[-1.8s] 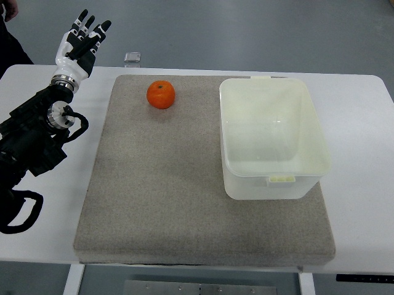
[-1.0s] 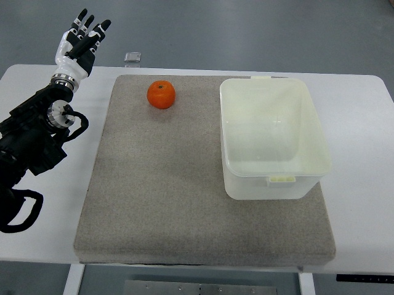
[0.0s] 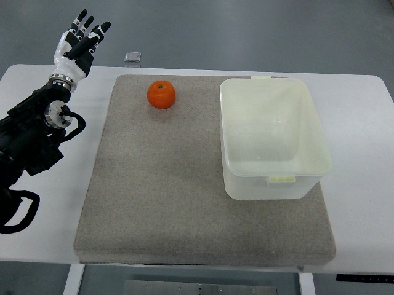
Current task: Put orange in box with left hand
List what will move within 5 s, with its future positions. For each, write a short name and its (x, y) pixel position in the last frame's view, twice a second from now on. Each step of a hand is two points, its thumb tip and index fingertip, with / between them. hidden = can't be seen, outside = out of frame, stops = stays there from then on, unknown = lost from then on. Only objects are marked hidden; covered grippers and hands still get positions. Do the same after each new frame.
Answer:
orange: (161, 95) (161, 95) (161, 95) (161, 95) (161, 95) (161, 95) (161, 95) (161, 95) (159, 97) (157, 101) (153, 104)
left robot hand: (109, 23)/(86, 10) (116, 26)/(93, 9) (131, 35)/(111, 8) (150, 60)/(145, 21) (151, 85)/(166, 42) (149, 96)/(171, 56) (150, 107)/(174, 71) (152, 110)/(178, 74) (151, 117)/(176, 82) (151, 123)/(173, 92) (153, 120)/(169, 100)

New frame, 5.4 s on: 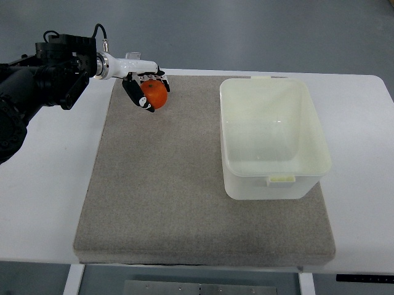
orange: (153, 95) (168, 70) (201, 60) (253, 88) (268, 107) (257, 113) (258, 115) (263, 120) (258, 121) (253, 123) (249, 124)
left robot hand: (153, 111)/(169, 91) (170, 88)/(185, 65) (201, 79)/(220, 54) (247, 109)/(277, 86) (259, 130)/(293, 109) (247, 134)/(280, 117) (248, 136)/(282, 118) (251, 136)/(296, 112) (218, 99)/(255, 69) (185, 62)/(215, 26) (157, 38)/(176, 2)

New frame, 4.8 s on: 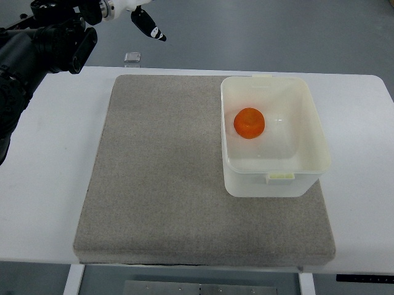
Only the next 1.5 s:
left robot hand: (165, 40)/(191, 0) (146, 35)/(154, 5) (127, 31)/(116, 9) (115, 28)/(94, 12)

